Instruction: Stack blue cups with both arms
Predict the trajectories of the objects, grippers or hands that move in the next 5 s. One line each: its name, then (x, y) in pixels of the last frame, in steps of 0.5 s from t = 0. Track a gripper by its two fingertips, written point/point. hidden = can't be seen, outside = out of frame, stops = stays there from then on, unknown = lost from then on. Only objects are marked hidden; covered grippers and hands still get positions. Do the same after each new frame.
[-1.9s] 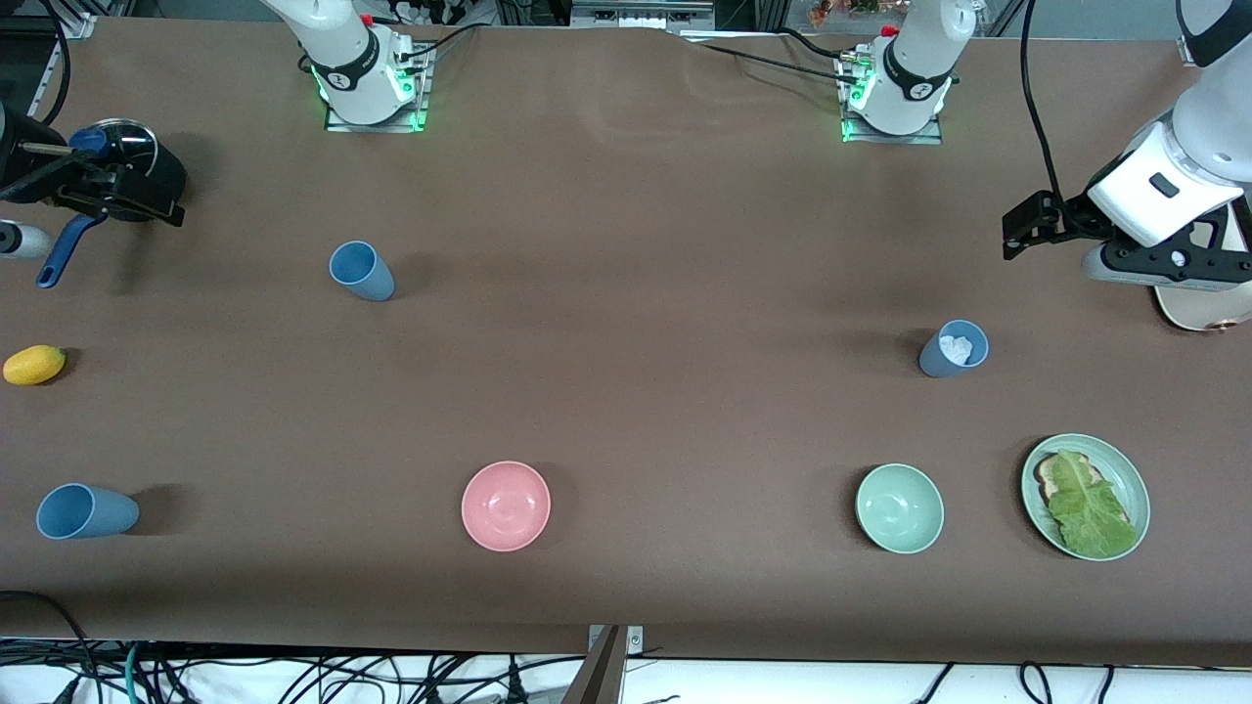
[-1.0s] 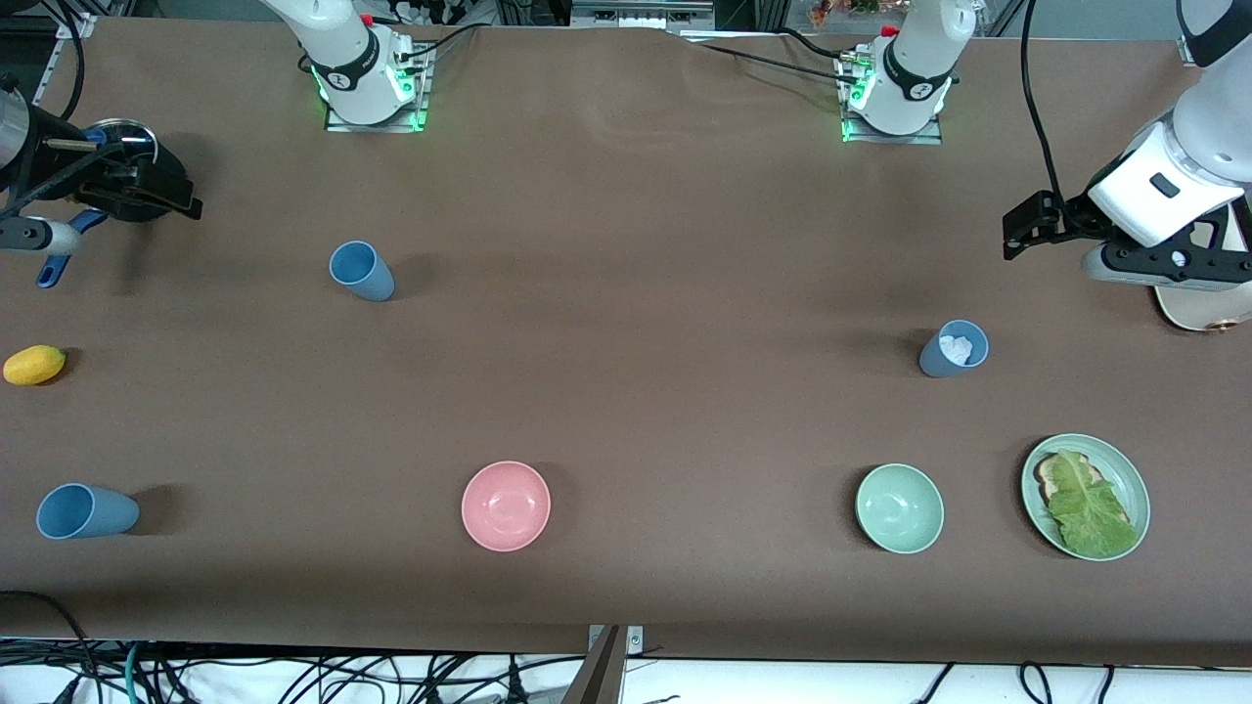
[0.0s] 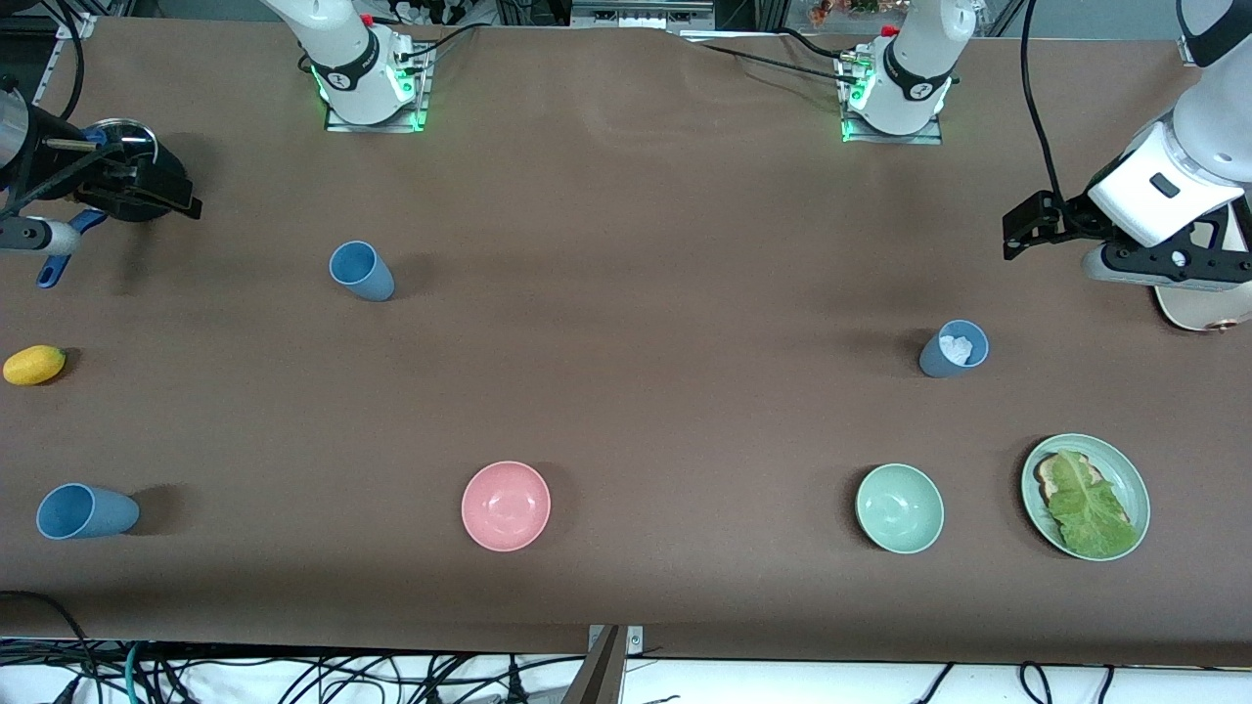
robot's left gripper: (1009, 252)/(1088, 260) (1009, 252)/(1088, 260) (1009, 252)/(1088, 260) (1010, 252)/(1089, 260) (1010, 253)/(1089, 260) (1009, 253)/(1088, 261) (1003, 261)/(1079, 268) (973, 292)/(1041, 298) (998, 346)/(1057, 356) (976, 346)/(1028, 358) (977, 345)/(994, 349)
robot's right gripper: (121, 207)/(196, 212) (121, 206)/(196, 212) (120, 206)/(195, 212) (120, 206)/(194, 212) (119, 206)/(193, 212) (119, 207)/(193, 213) (111, 209)/(185, 216) (101, 212)/(174, 221) (98, 212)/(171, 222) stops

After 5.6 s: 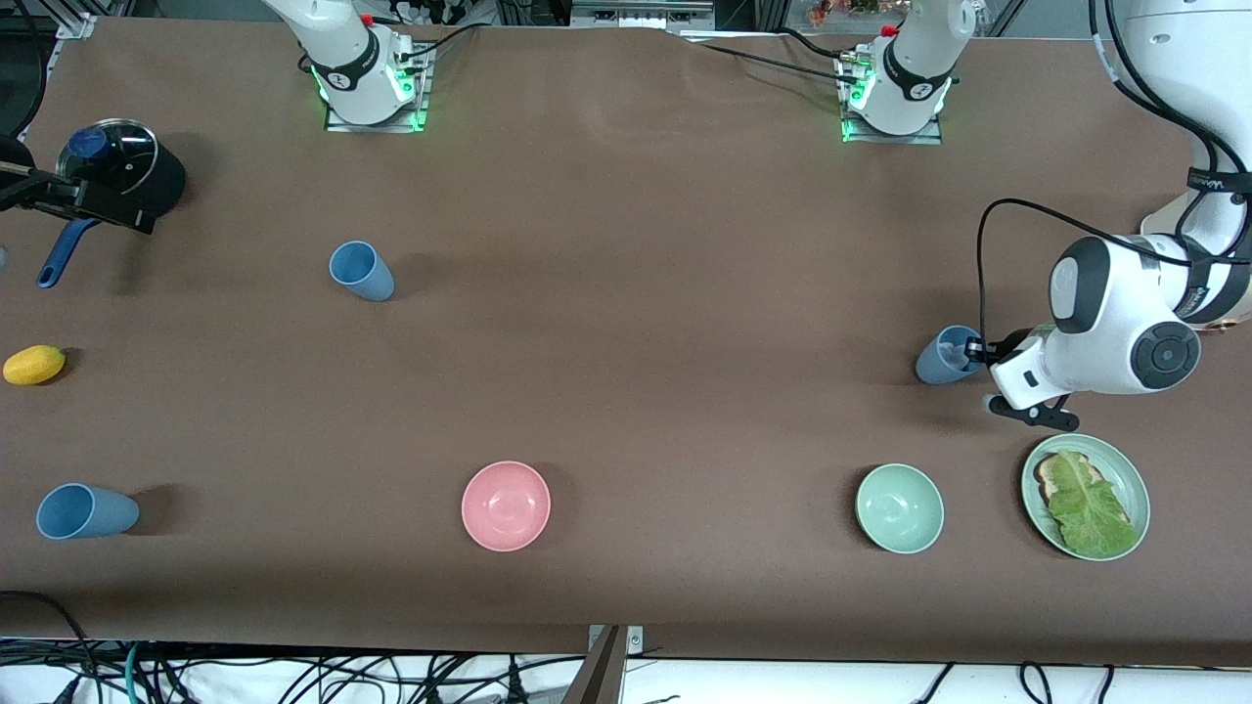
blue cup with white paper: (949, 356) (827, 355) (705, 329) (669, 331) stops
robot's left gripper: (975, 355)/(976, 355) (850, 352)/(851, 352) (720, 323)/(721, 323) (691, 328)/(696, 328) (694, 329)/(742, 329) (805, 331)/(873, 327) (944, 291)/(1020, 293) (974, 257)/(1049, 263) (975, 243)/(1050, 248) stops
robot's right gripper: (78, 213)/(150, 226) (78, 214)/(149, 228) (74, 217)/(143, 233) (74, 218)/(143, 234) (77, 224)/(145, 239) (78, 241)/(143, 257) (104, 244)/(173, 258) (208, 272)/(270, 279) (263, 267)/(318, 272) (294, 262)/(345, 267) (301, 255)/(351, 258)

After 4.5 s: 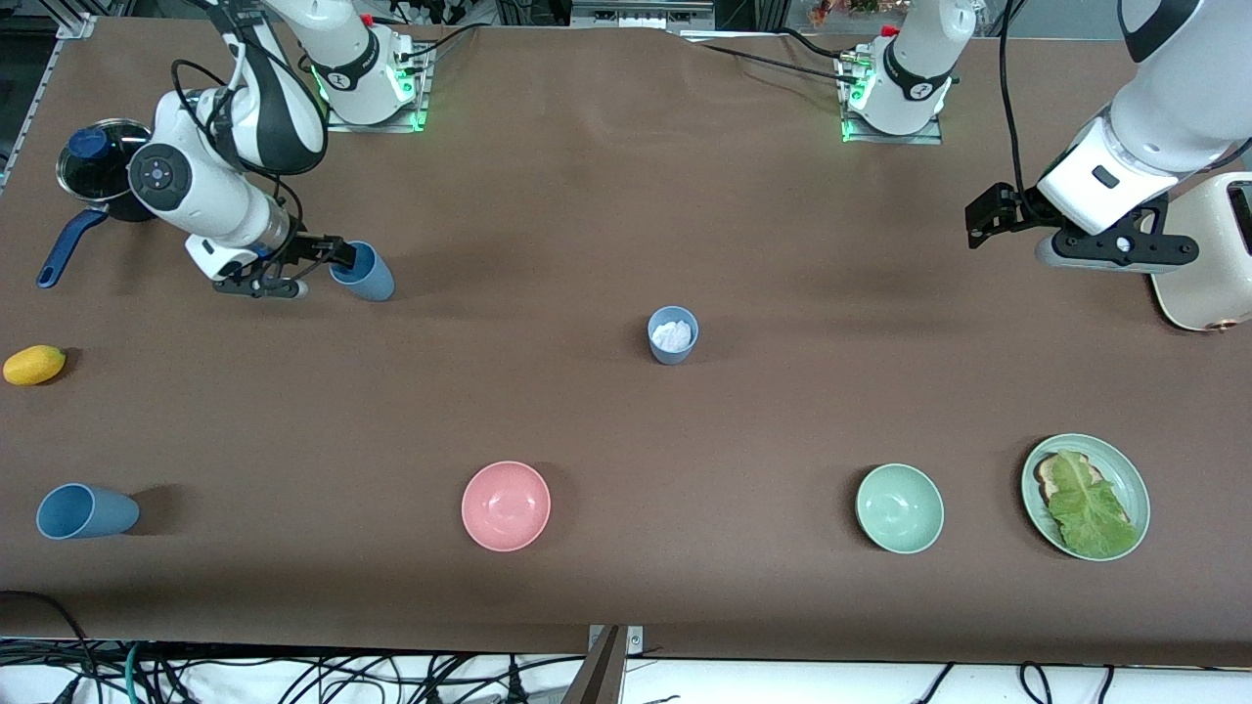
empty blue cup: (360, 270) (360, 270) (361, 270) (362, 272) (418, 279) (559, 267) (654, 258) (674, 269) (679, 291) (672, 309) (671, 313)
robot's right gripper: (296, 261)/(346, 265) (302, 255)/(351, 258) (325, 260)/(345, 260) (337, 266)/(340, 266) (366, 281)/(369, 281) (549, 254)/(552, 255) (639, 242)/(642, 243) (655, 255)/(658, 257) (661, 275)/(663, 277) (650, 287)/(652, 288) (648, 290)/(651, 291)

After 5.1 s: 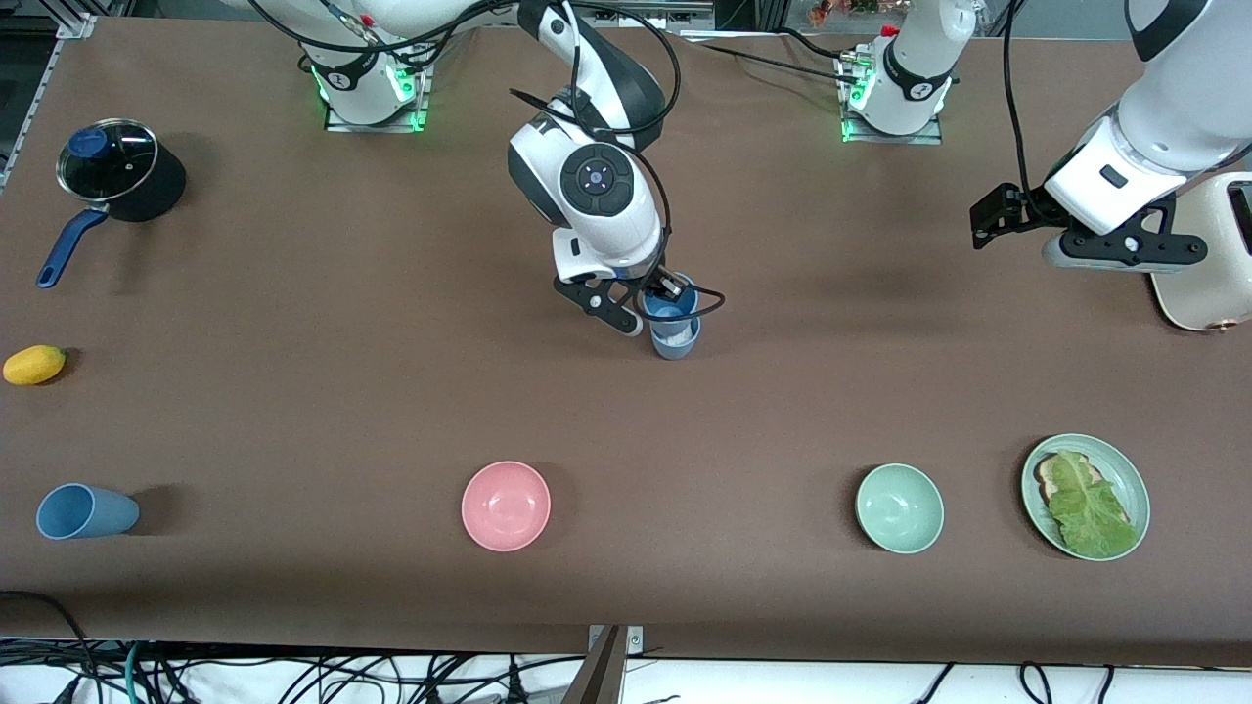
robot's right gripper: (649, 290)/(651, 292) (652, 291)/(655, 293) (637, 289)/(664, 305) (511, 290)/(568, 312) (237, 233)/(302, 235) (146, 205)/(220, 210) (135, 201)/(212, 207) (103, 192)/(185, 201) (111, 193)/(192, 202) stops

